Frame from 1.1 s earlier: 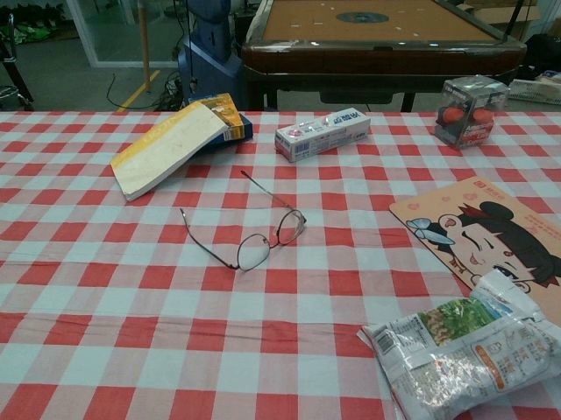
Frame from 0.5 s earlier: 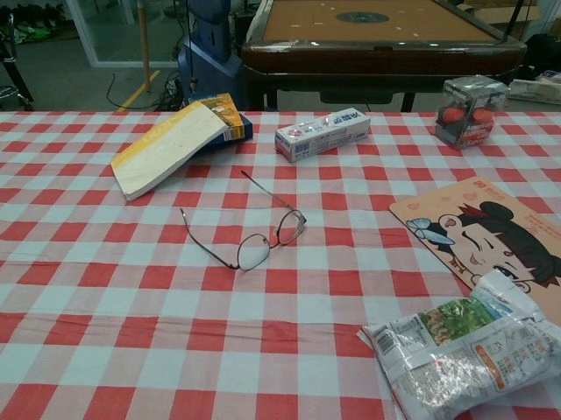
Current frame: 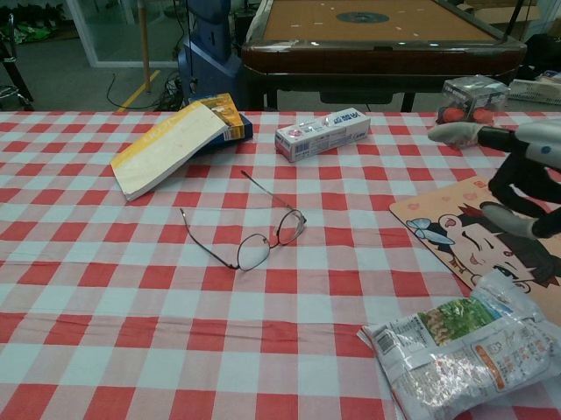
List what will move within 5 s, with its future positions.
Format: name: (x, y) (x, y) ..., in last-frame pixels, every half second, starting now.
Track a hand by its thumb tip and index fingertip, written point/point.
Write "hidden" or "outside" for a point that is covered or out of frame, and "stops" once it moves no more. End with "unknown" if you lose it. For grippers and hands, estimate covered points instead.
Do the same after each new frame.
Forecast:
thin-rimmed eyeglasses: (252, 229) (252, 229) (252, 229) (252, 229) (272, 229) (292, 242) (292, 239) (289, 238) (280, 241) (276, 251) (276, 260)
right robot hand: (484, 207)/(430, 135) (368, 223)/(322, 177) (333, 236)/(291, 199) (330, 244)/(288, 206) (354, 259)/(311, 223) (361, 254)/(318, 218) (372, 253)/(329, 218) (383, 232)/(340, 194) (355, 223)/(311, 181) (336, 250)/(292, 210) (322, 271)/(281, 237)

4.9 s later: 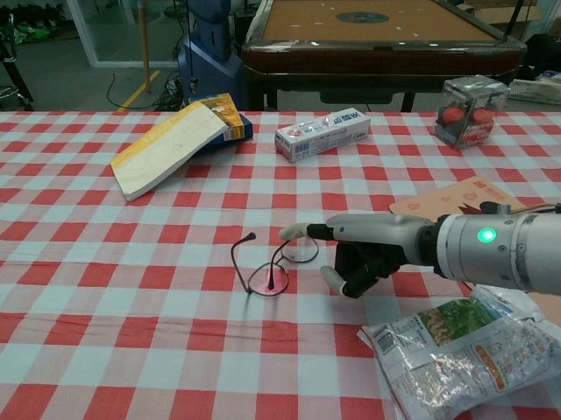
thin-rimmed eyeglasses: (275, 259) (277, 262) (277, 262) (277, 262) (277, 262) (277, 262) (281, 257) (287, 257) (289, 260) stops
right robot hand: (323, 270)/(281, 234) (321, 276)/(281, 246) (324, 241)/(280, 209) (345, 250)/(273, 207) (334, 303)/(252, 262) (282, 303)/(213, 268) (281, 273)/(227, 239) (300, 268)/(257, 239) (311, 268)/(273, 243) (323, 263)/(283, 237) (351, 206)/(302, 172)

